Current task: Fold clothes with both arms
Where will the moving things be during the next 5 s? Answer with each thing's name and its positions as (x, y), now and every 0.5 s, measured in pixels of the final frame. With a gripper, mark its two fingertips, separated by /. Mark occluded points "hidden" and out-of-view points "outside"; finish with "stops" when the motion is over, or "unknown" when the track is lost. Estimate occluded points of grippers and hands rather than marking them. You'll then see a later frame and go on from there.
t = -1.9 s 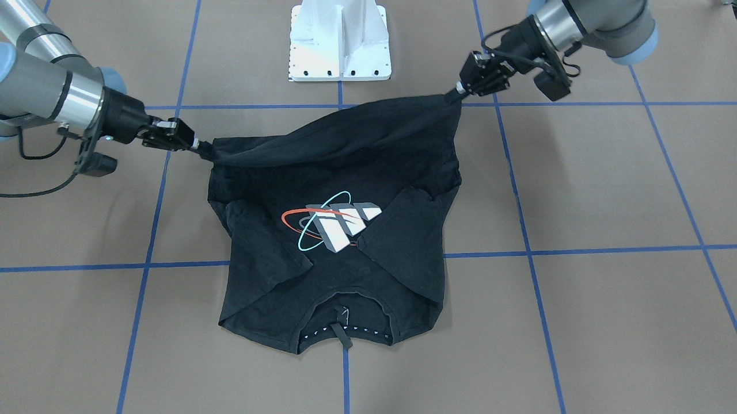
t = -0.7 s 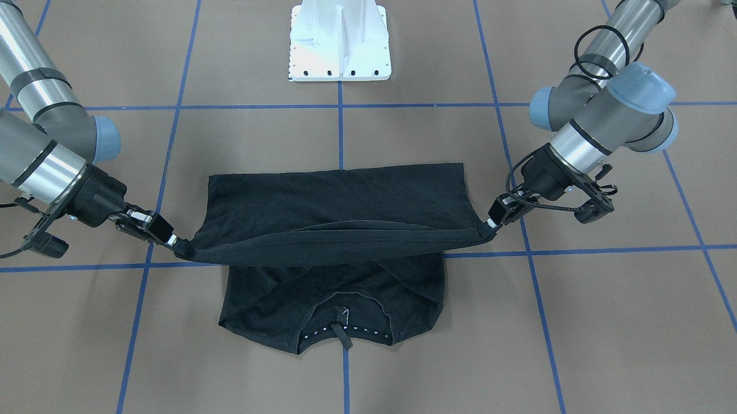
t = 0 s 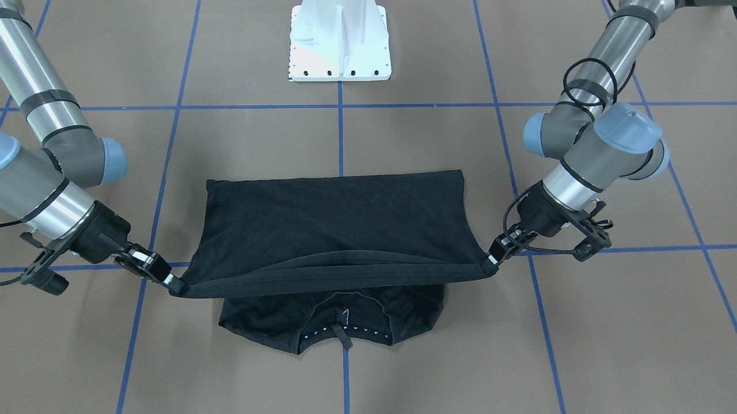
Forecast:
black T-shirt: (337, 251) (338, 253) (339, 256) (339, 258) (339, 258) (339, 259) (339, 259) (339, 262) stops
robot's left gripper: (486, 269)/(485, 270) (492, 279)/(491, 280) (492, 282)/(491, 282) (481, 284)/(480, 285) (475, 286)/(474, 287) (475, 286)/(474, 287) (478, 287)/(477, 288) (481, 287)/(472, 291) (495, 279)/(471, 290) (503, 276)/(480, 286) (507, 269)/(484, 278)
robot's right gripper: (181, 288)/(181, 288) (177, 307)/(177, 307) (178, 316)/(178, 316) (193, 318)/(193, 318) (194, 315)/(193, 315) (184, 312)/(184, 312) (183, 309)/(182, 309) (184, 309)/(182, 308) (199, 301)/(179, 296) (209, 261)/(183, 255) (239, 205)/(210, 198)

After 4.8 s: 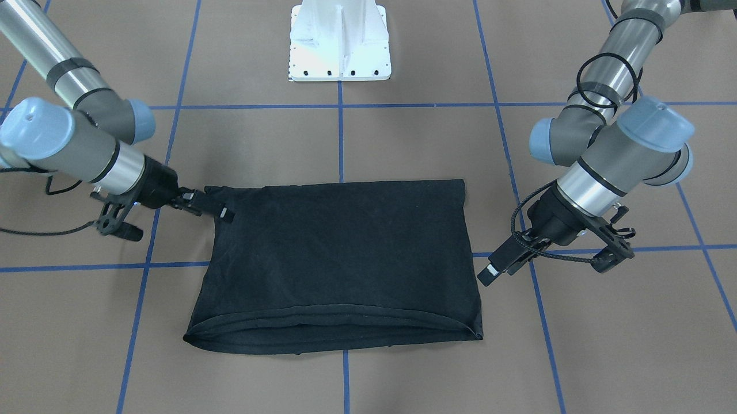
black T-shirt: (339, 266) (339, 266) (339, 266) (339, 266) (339, 266) (339, 266) (339, 266) (339, 266) (339, 266) (338, 258) (338, 240)
robot's left gripper: (506, 272)/(483, 281) (509, 265)/(486, 272) (508, 260)/(485, 266) (508, 258)/(485, 263) (514, 260)/(491, 265) (517, 261)/(495, 266) stops
robot's right gripper: (231, 219)/(203, 213) (235, 199)/(206, 187) (224, 206)/(195, 191) (226, 209)/(197, 193) (226, 208)/(203, 196) (223, 208)/(208, 199) (220, 203)/(209, 197) (224, 206)/(198, 192) (233, 205)/(207, 191) (227, 203)/(215, 196) (216, 192)/(215, 191)

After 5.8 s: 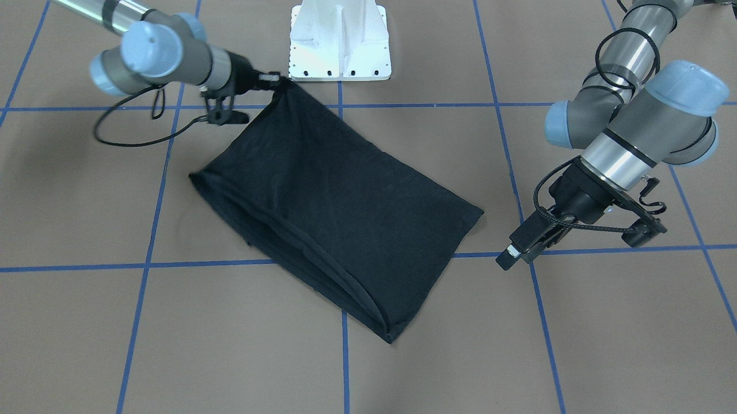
black T-shirt: (337, 209) (341, 194) (344, 181) (344, 181) (344, 181) (344, 181) (344, 181) (344, 181) (343, 181) (339, 193) (333, 212)
robot's left gripper: (523, 261)/(502, 266) (524, 260)/(503, 266) (511, 248)/(489, 253) (473, 201)/(448, 204) (478, 203)/(450, 211) (488, 210)/(460, 219) (479, 207)/(451, 215) (472, 212)/(456, 217) (458, 212)/(458, 212) (443, 239)/(443, 239) (413, 290)/(412, 291)
robot's right gripper: (282, 89)/(281, 89) (325, 50)/(323, 51) (333, 61)/(311, 65) (310, 99)/(278, 104) (298, 116)/(267, 120) (296, 124)/(265, 127) (293, 133)/(261, 135) (291, 138)/(259, 138) (289, 141)/(258, 141) (285, 144)/(254, 144) (279, 149)/(248, 149)

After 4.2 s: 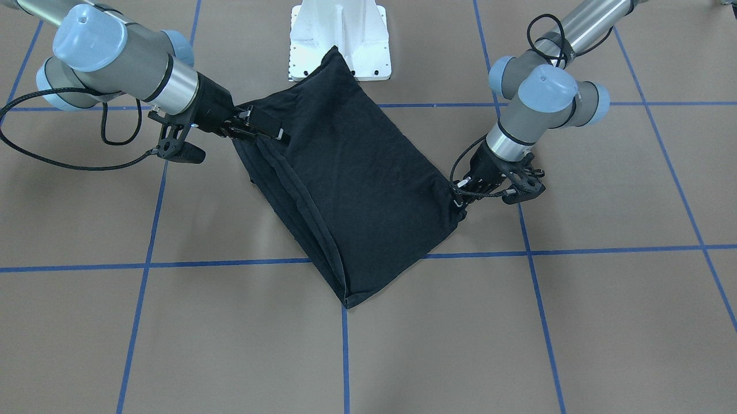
black T-shirt: (343, 181) (337, 199) (332, 218) (332, 227) stops
robot's left gripper: (455, 212)/(455, 213) (435, 259)/(435, 259) (403, 302)/(402, 302) (407, 329)/(406, 329) (428, 327)/(397, 331) (487, 293)/(448, 294) (521, 247)/(485, 241) (524, 233)/(489, 225) (538, 232)/(503, 224) stops
robot's right gripper: (288, 142)/(257, 142) (283, 146)/(252, 145) (278, 150)/(247, 150) (276, 153)/(245, 152) (272, 159)/(241, 159) (263, 193)/(227, 193) (284, 211)/(241, 212) (316, 138)/(274, 139) (322, 126)/(283, 125) (312, 134)/(274, 134) (308, 137)/(271, 137)

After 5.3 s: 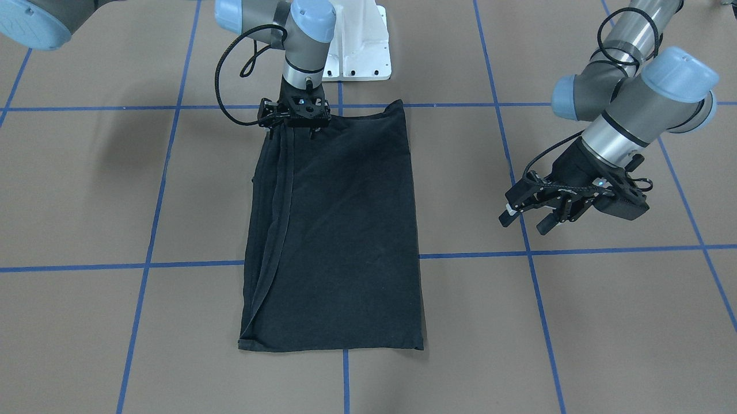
robot's right gripper: (302, 139)/(266, 140) (293, 142)/(257, 143) (291, 142)/(254, 144) (285, 146)/(247, 147) (266, 149)/(228, 150) (266, 144)/(227, 146) (289, 124)/(252, 130) (292, 122)/(255, 127) (289, 124)/(254, 129) (286, 128)/(250, 133) (280, 132)/(244, 136)

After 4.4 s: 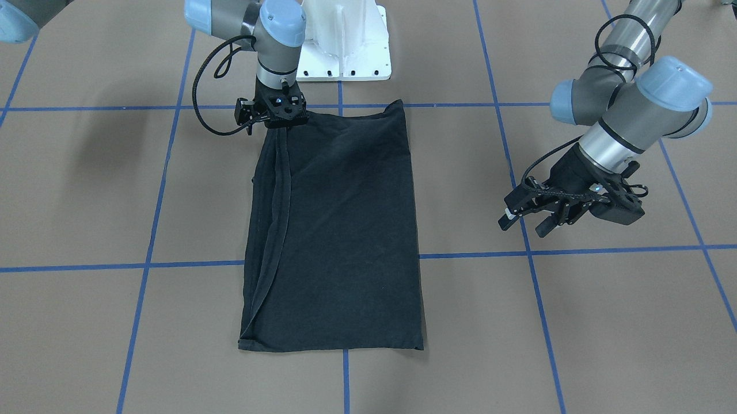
robot's right gripper: (286, 128)/(251, 133) (281, 131)/(245, 136) (268, 138)/(230, 142) (261, 142)/(222, 145) (266, 139)/(225, 143) (286, 151)/(244, 158) (300, 177)/(259, 183) (292, 199)/(251, 205) (274, 206)/(233, 211) (268, 208)/(226, 213) (287, 191)/(247, 197)

